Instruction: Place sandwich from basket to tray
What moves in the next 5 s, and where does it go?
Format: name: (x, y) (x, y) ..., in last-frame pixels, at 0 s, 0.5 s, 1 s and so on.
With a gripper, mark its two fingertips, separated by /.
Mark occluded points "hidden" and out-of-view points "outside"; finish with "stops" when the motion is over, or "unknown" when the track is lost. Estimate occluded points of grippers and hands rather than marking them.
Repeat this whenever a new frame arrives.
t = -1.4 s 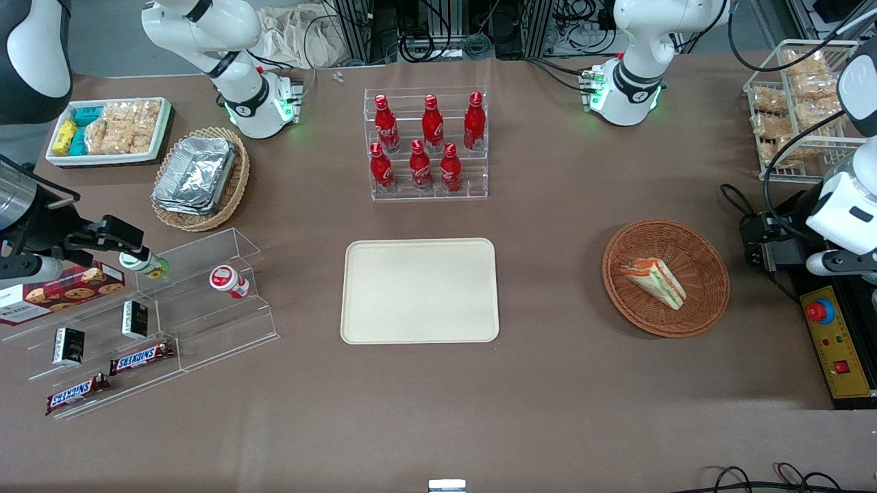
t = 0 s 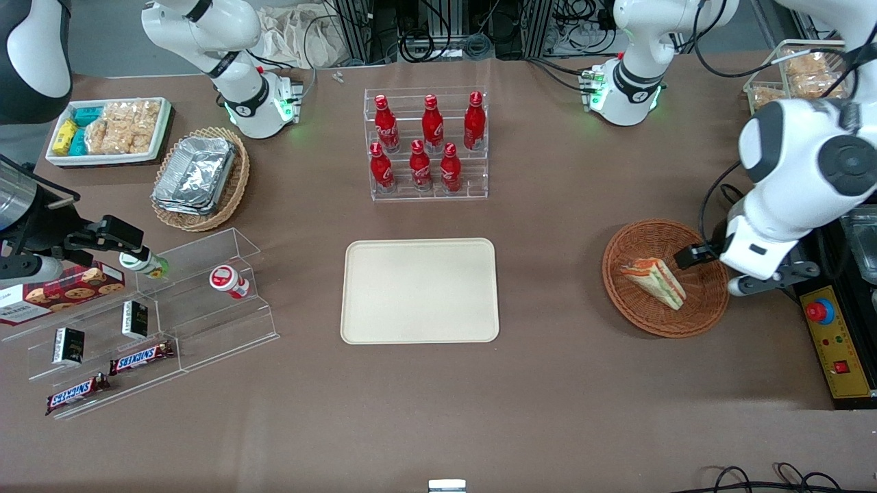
wrapped triangular sandwich: (655, 281) (655, 281) (655, 281) (655, 280) (652, 273) (638, 259) (623, 245) (535, 254) (478, 272) (471, 281) hidden
gripper: (681, 268)/(725, 257) (659, 286)/(690, 264) (649, 294)/(673, 269) (648, 295)/(666, 275) (666, 281)/(674, 271) (690, 256)/(696, 250) (632, 246)/(639, 243) (528, 244)/(535, 243) (470, 264)/(476, 264) (465, 277)/(471, 277) (459, 280)/(480, 281)

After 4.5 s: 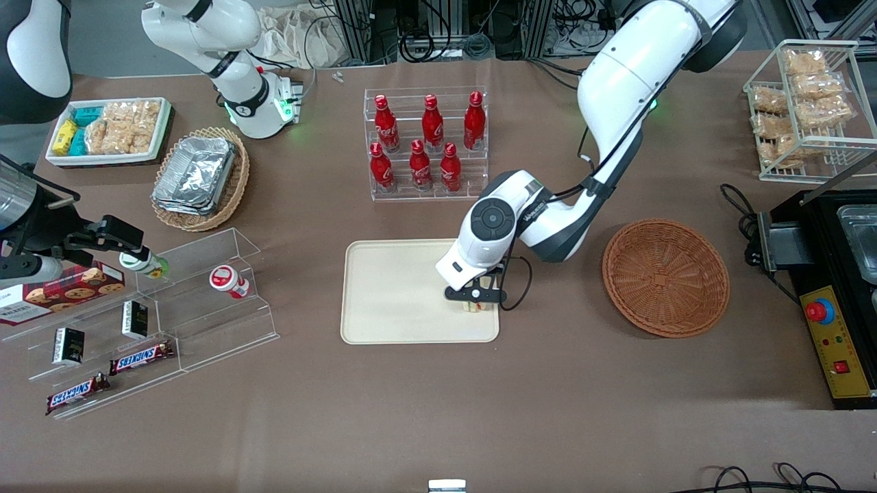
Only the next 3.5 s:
gripper: (465, 276)/(471, 277) (460, 279)/(479, 280) (512, 276)/(555, 275) (603, 250)/(656, 252) (692, 239)/(752, 241) (721, 232)/(782, 231) (729, 233)/(790, 230) (753, 232)/(812, 228)

